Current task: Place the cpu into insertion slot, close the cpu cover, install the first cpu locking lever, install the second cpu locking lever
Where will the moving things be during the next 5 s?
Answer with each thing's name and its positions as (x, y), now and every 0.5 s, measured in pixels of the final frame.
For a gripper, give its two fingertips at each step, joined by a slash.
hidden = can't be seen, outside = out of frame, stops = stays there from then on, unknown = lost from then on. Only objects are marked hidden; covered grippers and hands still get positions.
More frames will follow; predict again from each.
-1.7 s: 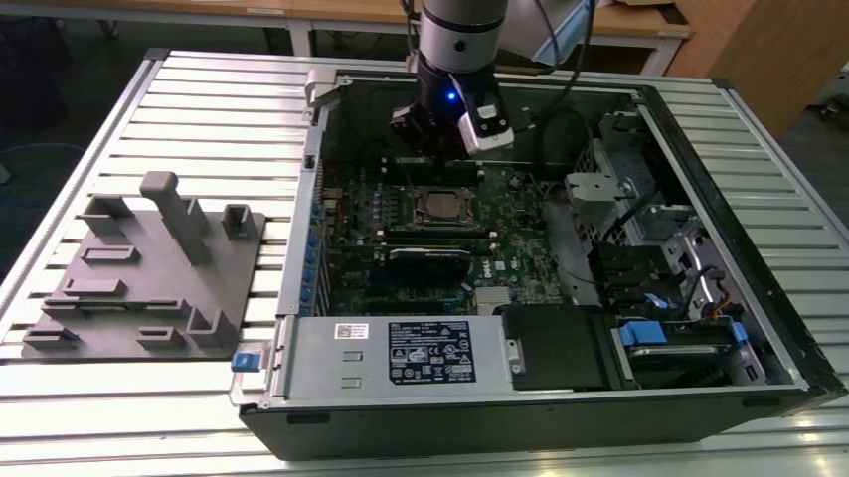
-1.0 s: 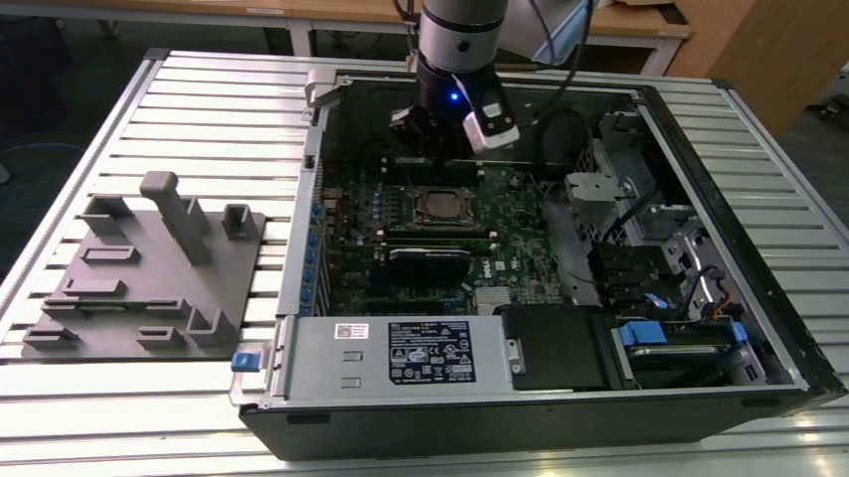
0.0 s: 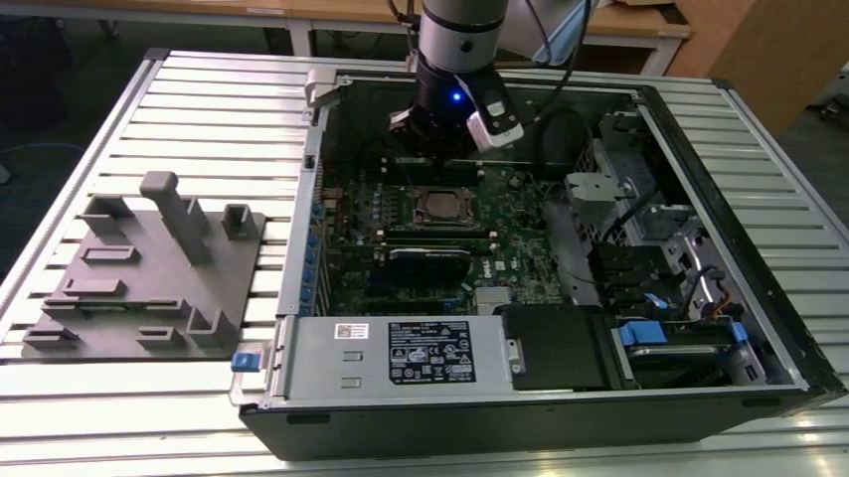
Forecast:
gripper: (435, 186)/(435, 186) (435, 186)/(435, 186) (433, 186)/(433, 186) (429, 186)/(429, 186) (427, 186)/(427, 186) (427, 186)/(427, 186) (427, 186)/(427, 186) (424, 186)/(424, 186) (419, 186)/(419, 186) stops

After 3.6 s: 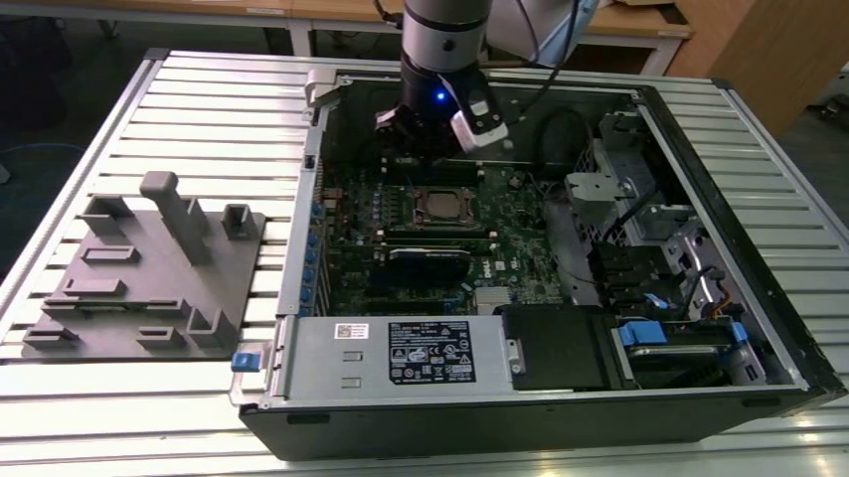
gripper: (424, 186)/(423, 186) (418, 186)/(418, 186) (415, 186)/(415, 186) (413, 186)/(413, 186) (407, 186)/(407, 186) (401, 186)/(401, 186) (397, 186)/(397, 186) (395, 186)/(395, 186) (392, 185)/(392, 185) stops

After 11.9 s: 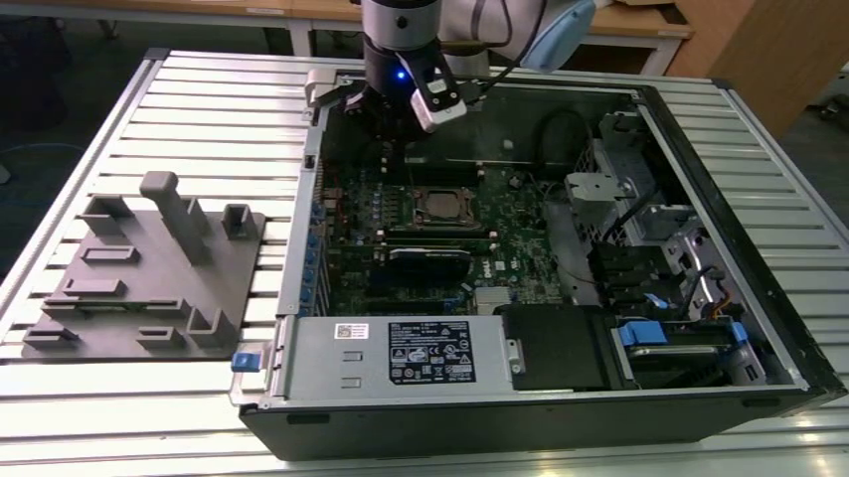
metal cpu locking lever: (406, 171) (408, 170) (410, 170) (412, 169) (415, 169) (422, 171) (429, 174) (436, 176) stops

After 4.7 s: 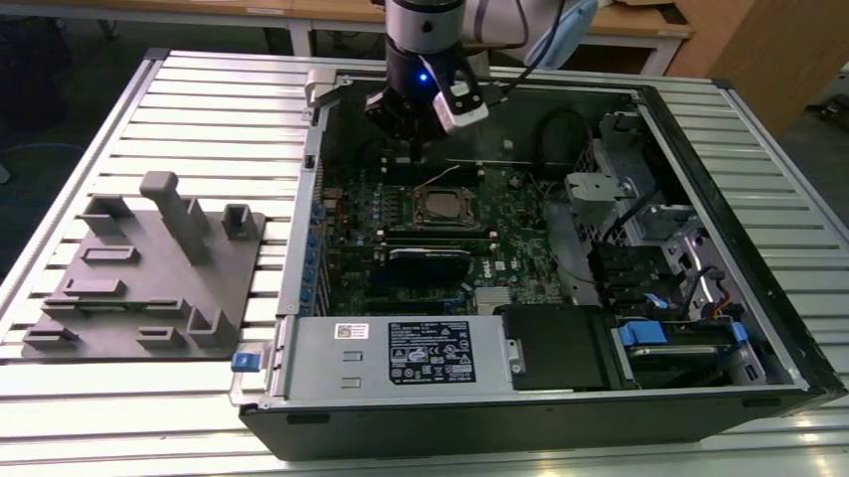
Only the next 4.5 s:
gripper: (415, 168)/(415, 168) (415, 168)/(415, 168) (417, 170)/(417, 170) (423, 170)/(423, 170) (423, 171)/(423, 171) (423, 172)/(423, 172) (425, 174)/(424, 174) stops

